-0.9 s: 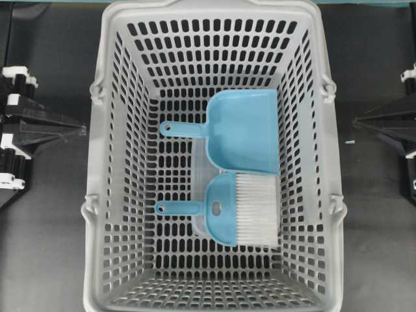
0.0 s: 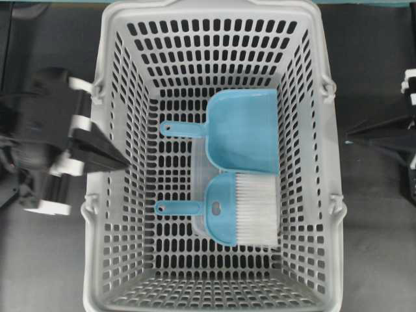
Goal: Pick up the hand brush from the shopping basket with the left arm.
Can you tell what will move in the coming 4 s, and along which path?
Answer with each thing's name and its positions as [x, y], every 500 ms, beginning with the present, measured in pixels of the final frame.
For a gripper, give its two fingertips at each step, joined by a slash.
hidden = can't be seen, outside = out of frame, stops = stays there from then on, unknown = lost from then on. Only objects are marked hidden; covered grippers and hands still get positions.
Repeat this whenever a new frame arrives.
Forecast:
blue hand brush: [226, 209] [226, 209] [226, 209] [226, 209] [226, 209] [228, 212] [229, 207] [231, 192] [231, 181]
robot's left gripper: [132, 163]/[131, 168] [161, 159]/[157, 199] [182, 176]/[179, 226] [184, 191]/[182, 237] [186, 189]/[185, 233] [184, 208]/[183, 223] [187, 204]/[185, 220] [177, 178]/[176, 198] [177, 176]/[176, 196]
robot's right gripper: [361, 141]/[360, 126] [372, 160]/[366, 106] [377, 159]/[371, 104] [376, 160]/[369, 107] stops

